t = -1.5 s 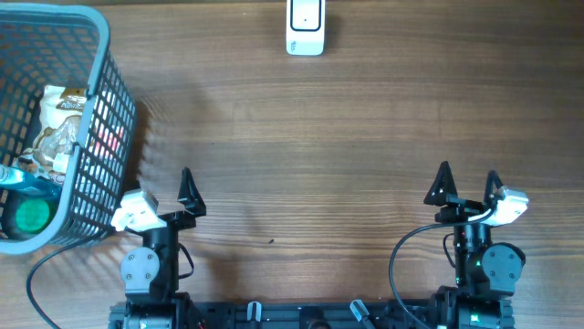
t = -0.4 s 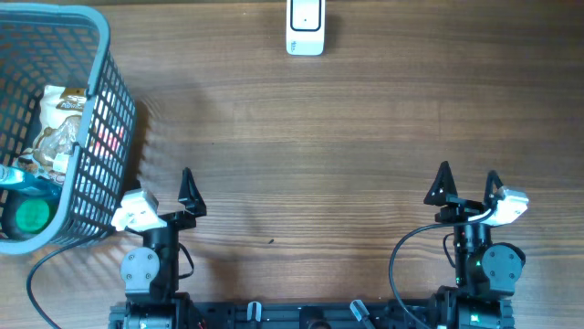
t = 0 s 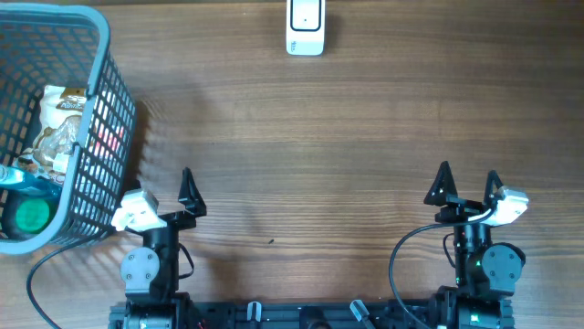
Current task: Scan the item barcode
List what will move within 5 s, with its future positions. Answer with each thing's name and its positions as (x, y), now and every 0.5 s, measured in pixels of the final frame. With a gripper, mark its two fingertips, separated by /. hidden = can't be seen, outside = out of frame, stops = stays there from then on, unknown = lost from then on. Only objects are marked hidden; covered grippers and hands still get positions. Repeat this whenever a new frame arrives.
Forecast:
robot's left gripper: (138, 180)/(184, 170) (143, 178)/(188, 170) (145, 168)/(195, 167) (122, 140)/(177, 134) (105, 135)/(161, 120) (15, 100)/(61, 52) outside outside outside (6, 190)/(11, 168) (8, 185)/(11, 174)

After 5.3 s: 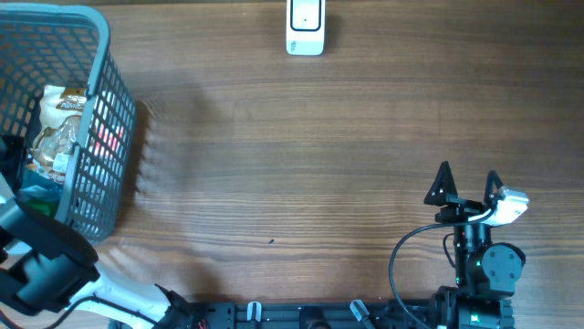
blue mouthwash bottle: (27, 183) (18, 160) (13, 120) (65, 55) (158, 53) (241, 78) (263, 113) (282, 128) stops
robot's left gripper: (12, 185)/(15, 173) outside outside (24, 66)/(24, 51) (161, 42)/(167, 30) (221, 74)/(229, 64) (265, 115)/(273, 107) (267, 132)/(276, 118) (268, 129)/(282, 105) (262, 115)/(291, 80) outside

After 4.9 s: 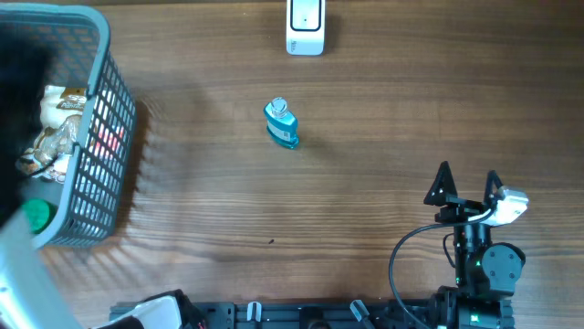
jar with green lid: (35, 214) (35, 214) (35, 214) (46, 217) (46, 217) (46, 217) (46, 217) (46, 217) (46, 217) (51, 202) (47, 157)
robot's left gripper: outside/(10, 48) (7, 193)/(17, 137) (38, 202)/(80, 166) outside/(55, 173) (23, 218)/(74, 209) (25, 222)/(76, 220) (26, 227)/(66, 224) (27, 224)/(73, 220) (39, 225)/(69, 221) (43, 214)/(71, 210) (36, 165)/(66, 161)

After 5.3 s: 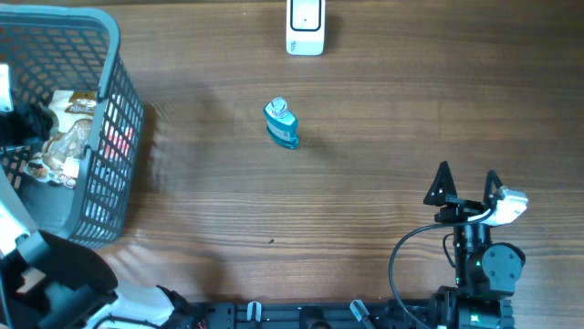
jar with green lid: (36, 124) (90, 92) (154, 60) (195, 62) (219, 86) (244, 110) (242, 112) stops
robot's left gripper: (15, 126)/(45, 121) (31, 75)/(68, 75) (135, 41)/(166, 54) (200, 61)/(224, 72) (225, 93)/(245, 100) (230, 106)/(253, 104) (229, 117)/(244, 97) (236, 132)/(249, 95) (230, 111)/(242, 67) (91, 63)/(129, 12) outside/(17, 107)

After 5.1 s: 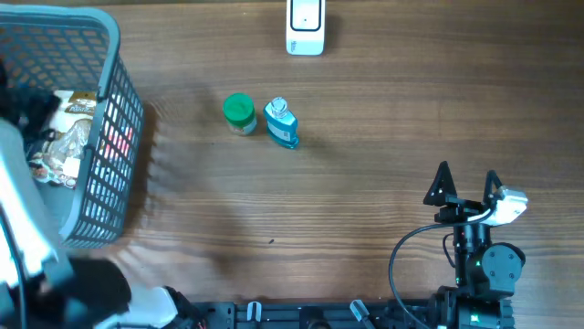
red and black packet: hidden hidden hidden hidden hidden hidden (68, 164) (42, 136) (57, 149) (58, 220) (58, 220)
robot's left gripper: (9, 159)/(38, 110) (17, 186)/(59, 151) (86, 202)/(123, 181) (99, 191)/(110, 185) (107, 196)/(115, 192) (113, 189)/(113, 189) (91, 170)/(91, 170) (37, 124)/(37, 124) (29, 68)/(29, 68) outside/(18, 65) (7, 171)/(38, 124)

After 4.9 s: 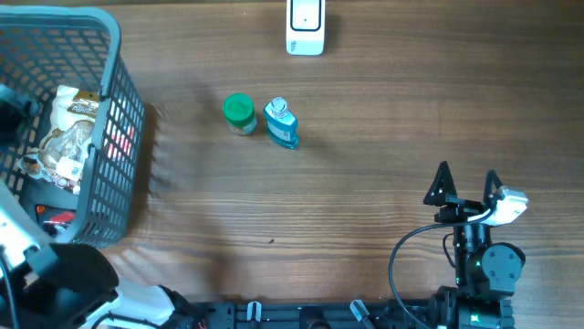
red and black packet: (58, 220) (58, 220) hidden hidden hidden (38, 149) (75, 98) (155, 84) (239, 101) (231, 128) (224, 149)
robot's left gripper: outside/(29, 115) (37, 224)/(60, 180) (55, 236)/(72, 193) (66, 217)/(69, 209) (70, 203)/(71, 203) (26, 159)/(26, 159) (31, 82)/(31, 82) (173, 55)/(173, 55) (241, 80)/(241, 80) (240, 102)/(240, 102) (227, 139)/(227, 139)

